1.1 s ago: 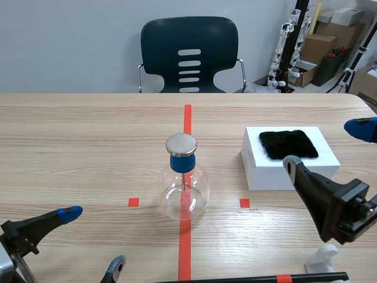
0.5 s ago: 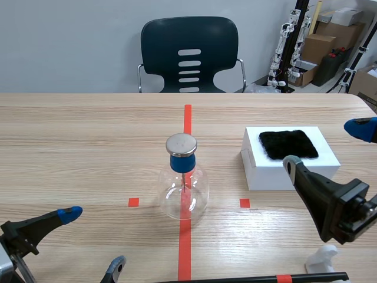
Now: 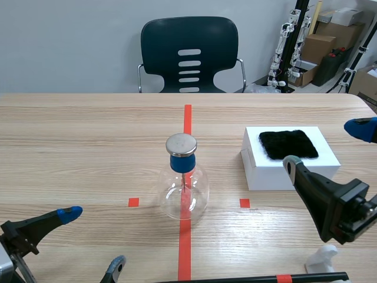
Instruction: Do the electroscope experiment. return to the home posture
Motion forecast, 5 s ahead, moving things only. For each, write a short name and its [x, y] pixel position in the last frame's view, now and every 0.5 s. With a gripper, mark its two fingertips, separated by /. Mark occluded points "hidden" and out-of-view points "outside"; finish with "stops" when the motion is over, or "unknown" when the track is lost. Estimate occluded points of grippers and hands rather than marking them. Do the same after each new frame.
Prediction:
robot's left gripper: [84, 215]/[122, 258] [84, 215]/[122, 258] [84, 215]/[122, 258] [84, 215]/[122, 258] [75, 205]/[114, 249] [48, 186]/[89, 236] [59, 164]/[99, 225] [49, 159]/[86, 227] [34, 152]/[70, 215] [23, 157]/[60, 215] [3, 152]/[44, 202]
robot's right gripper: [293, 164]/[353, 131] [293, 166]/[352, 133] [293, 166]/[352, 133] [293, 166]/[352, 133] [293, 170]/[351, 137] [307, 185]/[369, 146] [363, 199]/outside [374, 200]/outside [369, 209]/outside stops

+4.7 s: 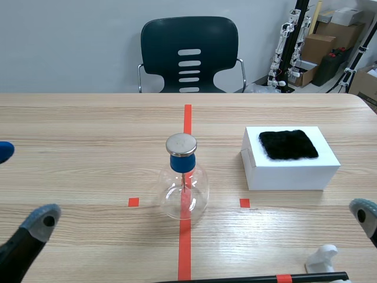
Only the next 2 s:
robot's left gripper: [14, 153]/[53, 206] [3, 152]/[44, 202] [9, 164]/[48, 213] stops

